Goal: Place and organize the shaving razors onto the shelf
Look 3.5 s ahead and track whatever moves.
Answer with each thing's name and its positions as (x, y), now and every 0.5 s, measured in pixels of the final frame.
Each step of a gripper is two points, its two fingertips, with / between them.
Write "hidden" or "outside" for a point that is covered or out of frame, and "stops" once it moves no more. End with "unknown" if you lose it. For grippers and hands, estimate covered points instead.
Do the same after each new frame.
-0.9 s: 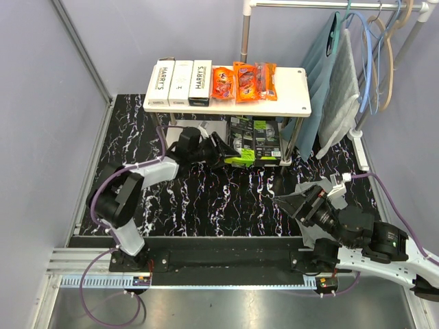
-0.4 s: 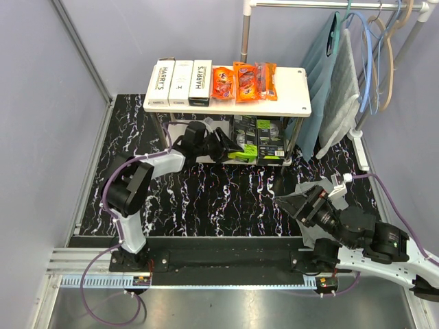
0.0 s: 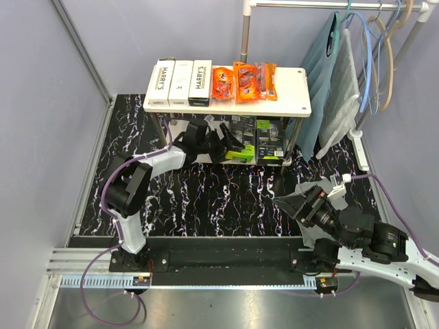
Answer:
robot's left gripper: (231, 156)/(243, 146) (221, 157)/(238, 148) (220, 160)/(238, 151) (218, 171)/(236, 167) (193, 177)/(216, 176) (156, 178)/(183, 178) (146, 180)/(174, 181) (146, 180)/(174, 181)
robot's right gripper: (274, 199)/(283, 205) (273, 200)/(283, 206) (272, 200)/(281, 206) (268, 201)/(277, 207) (264, 201)/(277, 206) (262, 195)/(285, 200) (265, 197)/(291, 201) (249, 191)/(273, 194)

